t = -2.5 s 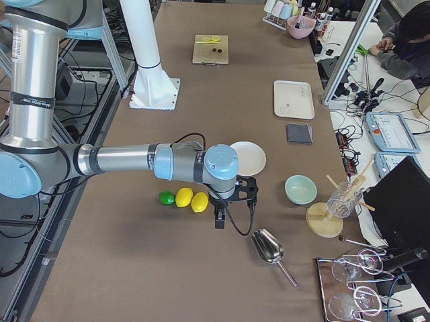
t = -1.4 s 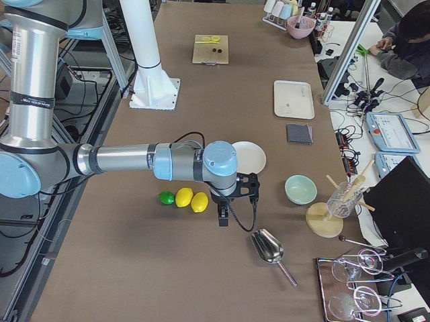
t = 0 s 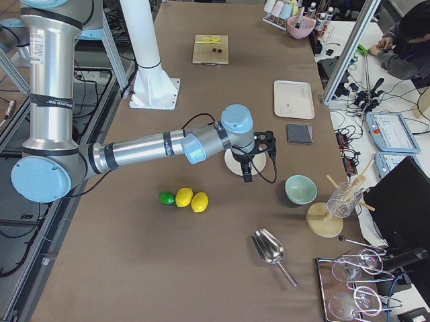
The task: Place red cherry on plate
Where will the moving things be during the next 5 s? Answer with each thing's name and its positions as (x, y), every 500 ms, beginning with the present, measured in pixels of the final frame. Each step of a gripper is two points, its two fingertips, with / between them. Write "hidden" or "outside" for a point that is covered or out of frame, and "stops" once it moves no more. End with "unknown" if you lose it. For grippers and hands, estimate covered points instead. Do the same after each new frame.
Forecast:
round white plate: (245, 158) (245, 158) (245, 158) (246, 153) (249, 135) (251, 117) (243, 97) (236, 87) (235, 88) stops
robot's left gripper: outside outside outside outside outside outside outside outside outside (247, 4)/(245, 7) (237, 22)/(235, 25)
robot's right gripper: (246, 158)/(248, 179) (246, 160)/(246, 178) (246, 166)/(244, 181) (245, 170)/(244, 175) (245, 168)/(245, 169) (247, 134)/(247, 135) (241, 106)/(241, 106) (229, 96)/(229, 97) (231, 93)/(230, 98) (246, 87)/(243, 100) (260, 104)/(260, 119)

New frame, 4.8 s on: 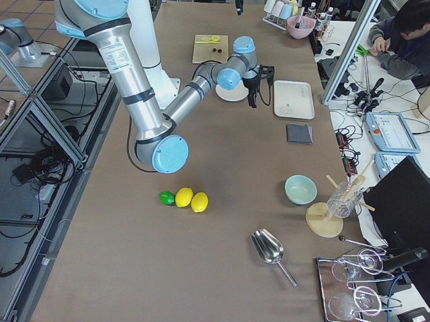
pair of dark red cherries: (217, 50) (217, 50) (217, 50) (217, 50) (217, 50) (218, 51) (223, 60) (229, 69) (234, 78) (232, 90) (230, 96)
robot's left gripper: (242, 13)/(240, 16) (231, 33)/(228, 37) (223, 41)/(220, 45) (218, 46)/(216, 49) (216, 46)/(214, 48) (214, 48)/(214, 48) (215, 47)/(215, 48) (223, 59)/(223, 59) (231, 75)/(231, 76) (229, 85)/(228, 87) (230, 76)/(228, 80)
robot's right gripper: (256, 93)/(254, 107) (260, 121)/(262, 138) (254, 141)/(257, 160) (252, 145)/(255, 164) (252, 146)/(254, 165) (252, 146)/(254, 166) (251, 148)/(253, 167) (247, 160)/(249, 181) (234, 177)/(236, 199) (225, 192)/(225, 214) (223, 194)/(223, 217)

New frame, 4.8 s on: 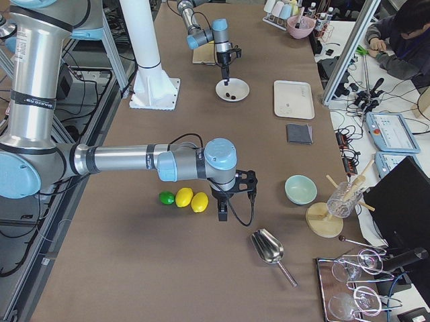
robot's left gripper: (228, 83)/(227, 86) (235, 60)/(234, 65) (255, 21)/(252, 28) outside/(254, 0) outside outside stops
robot's right gripper: (224, 194)/(224, 217) (222, 195)/(221, 218) (219, 198)/(218, 221) stops

